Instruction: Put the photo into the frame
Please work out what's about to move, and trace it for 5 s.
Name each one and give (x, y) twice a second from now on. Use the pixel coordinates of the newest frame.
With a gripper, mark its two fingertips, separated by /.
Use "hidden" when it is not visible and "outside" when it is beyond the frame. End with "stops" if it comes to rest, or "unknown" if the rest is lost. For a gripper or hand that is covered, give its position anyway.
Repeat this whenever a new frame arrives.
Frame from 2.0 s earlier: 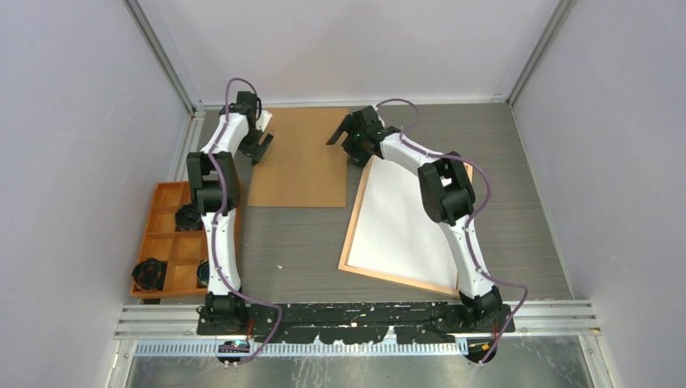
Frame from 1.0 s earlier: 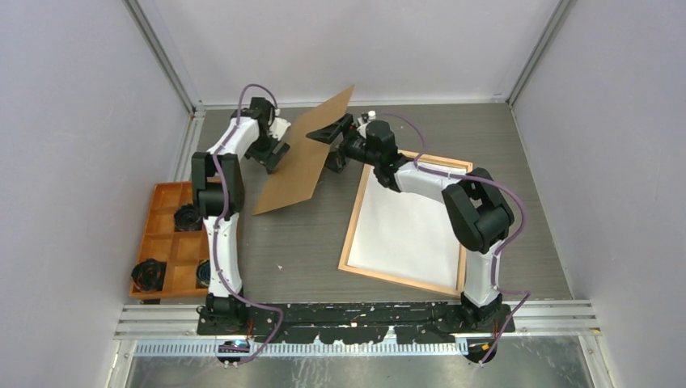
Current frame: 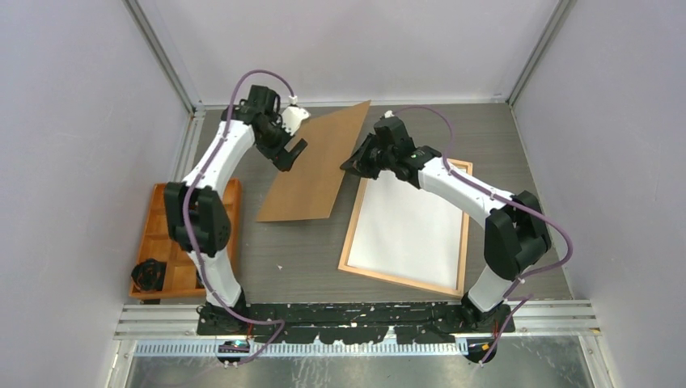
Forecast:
brown backing board: (314, 164) (323, 157) (317, 156) (310, 162) (303, 170) (297, 176) (288, 178) (277, 176) (297, 147) (372, 113) (451, 110)
robot's left gripper: (270, 149)/(290, 169) (287, 198)/(297, 231) (302, 183)/(315, 214) (305, 187)/(306, 190) (303, 181)/(304, 181) (292, 185)/(292, 186) (290, 189)/(290, 190) (287, 184)/(287, 186) (287, 125)/(300, 165) (290, 122)/(311, 156) (326, 154)/(343, 168)
robot's right gripper: (342, 168)/(343, 169) (339, 161)/(340, 161) (332, 160)/(333, 160) (334, 156)/(336, 157) (366, 147)/(389, 135) (354, 192)/(363, 161) (338, 207)/(342, 177) (327, 186)/(328, 181) (323, 156)/(323, 156) (386, 118)/(387, 118) (460, 125)/(461, 125)

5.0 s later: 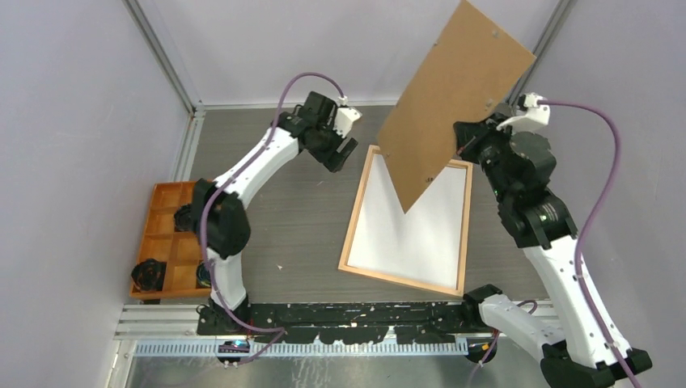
brown backing board: (450, 108) (464, 134) (459, 139) (455, 142) (429, 147) (381, 155) (351, 163) (344, 183) (342, 193) (341, 197) (340, 198)
wooden picture frame: (411, 218) (411, 218) (411, 218) (407, 217) (358, 207) (342, 208) stops
robot's left gripper: (324, 152)/(341, 168) (346, 180)/(360, 188) (357, 188)/(368, 194) (358, 187)/(362, 189) (314, 178)/(318, 178) (284, 192)/(300, 190) (257, 171)/(274, 170) (252, 178)/(266, 179) (260, 188)/(270, 189) (267, 193)/(275, 194) (274, 194)/(280, 196)
robot's right gripper: (458, 123)/(458, 123) (470, 144)/(470, 144) (464, 147)/(464, 147) (464, 149)/(464, 149) (443, 151)/(443, 151) (404, 146)/(404, 146) (383, 149)/(384, 149) (378, 170)/(378, 170) (375, 175)/(375, 175) (375, 181)/(375, 181) (374, 182)/(374, 182)

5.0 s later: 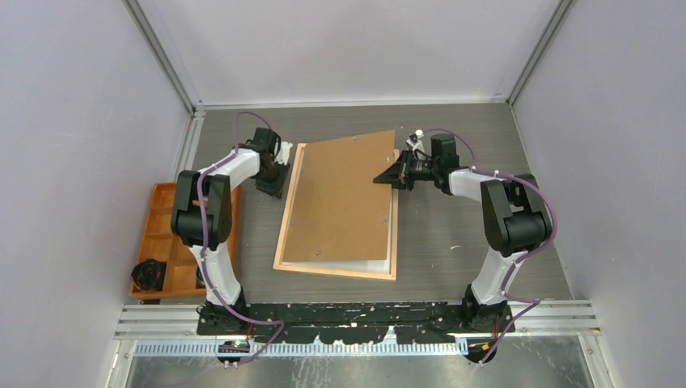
brown backing board: (340, 198) (338, 200) (339, 201) (338, 201) (340, 204) (341, 208) (341, 208) (341, 208) (341, 208) (346, 209) (359, 210)
wooden picture frame: (341, 209) (341, 209) (341, 209) (341, 209) (341, 209) (341, 209) (341, 209) (341, 209) (341, 209) (346, 209) (359, 210)
robot's left gripper: (274, 194)/(280, 196) (277, 194)/(283, 196) (279, 195)/(284, 196) (284, 196)/(286, 196) (285, 196)/(286, 197) (285, 197)/(287, 197) (285, 197)/(286, 197) (285, 197)/(286, 197) (284, 200)/(284, 200) (291, 204)/(291, 204) (301, 207)/(301, 208)
robot's right gripper: (374, 182)/(374, 182) (372, 185)/(372, 185) (372, 186)/(372, 186) (371, 185)/(371, 185) (367, 186)/(376, 194) (364, 191)/(388, 200) (361, 190)/(386, 197) (365, 191)/(394, 193) (375, 172)/(406, 174) (374, 179)/(399, 187) (332, 203)/(351, 208)

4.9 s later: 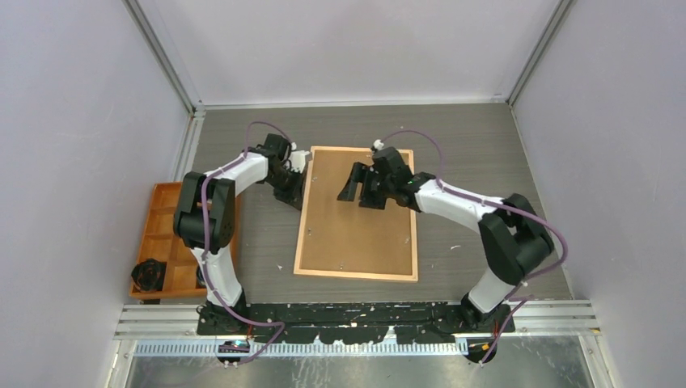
robot's right gripper: (339, 198)/(359, 204) (305, 223)/(320, 226) (303, 225)/(315, 228) (300, 228)/(310, 230) (298, 228)/(306, 229) (297, 229)/(305, 230) (298, 222)/(308, 223) (318, 166)/(326, 170) (310, 176)/(318, 180) stops

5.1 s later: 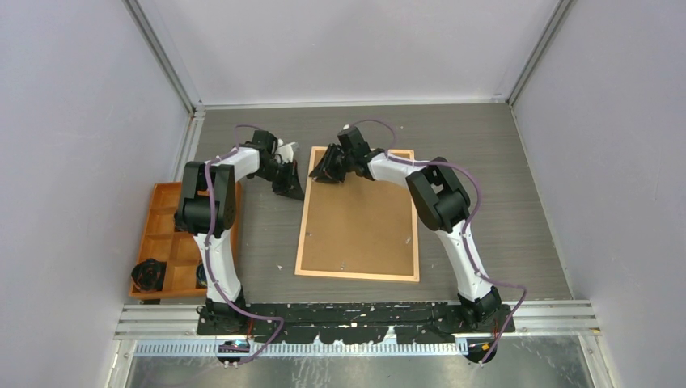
robot's left gripper: (305, 199)/(305, 198) (305, 199)/(305, 198) (305, 199)/(305, 198) (305, 199)/(305, 199) (305, 199)/(305, 199) (305, 199)/(305, 199) (305, 199)/(306, 199) (302, 205)/(302, 205) (299, 230)/(299, 230) (319, 244)/(319, 244) (326, 232)/(336, 244)
robot's right gripper: (310, 177)/(315, 181) (309, 179)/(314, 183) (312, 180)/(318, 183) (313, 180)/(319, 183) (311, 178)/(316, 181) (312, 178)/(316, 180) (311, 178)/(315, 180) (343, 158)/(362, 173) (416, 163)/(434, 184) (377, 140)/(396, 157) (377, 136)/(399, 151)

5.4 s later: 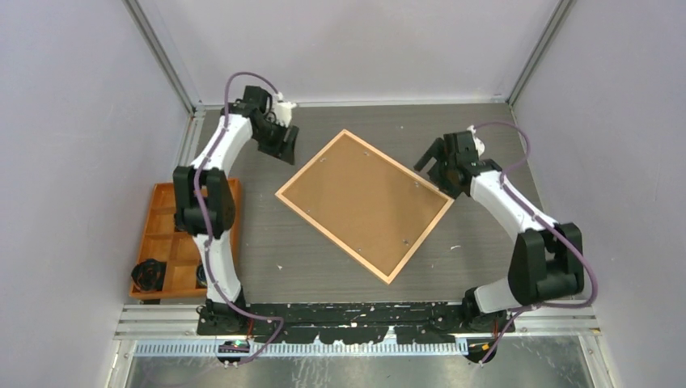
brown backing board: (364, 203) (363, 203) (364, 204) (374, 209) stops
wooden picture frame: (364, 203) (363, 203) (364, 204) (374, 209) stops
robot's left gripper: (281, 158)/(294, 163) (282, 172)/(289, 173) (284, 192)/(289, 195) (296, 235)/(300, 239) (299, 216)/(304, 216) (304, 221)/(307, 220) stops
robot's right gripper: (418, 169)/(441, 188) (422, 213)/(444, 234) (421, 189)/(439, 211) (426, 165)/(443, 186) (401, 154)/(419, 171) (335, 186)/(345, 192) (313, 199)/(321, 204) (307, 201)/(314, 205) (307, 202)/(314, 206) (311, 205)/(318, 210) (311, 206)/(318, 211)

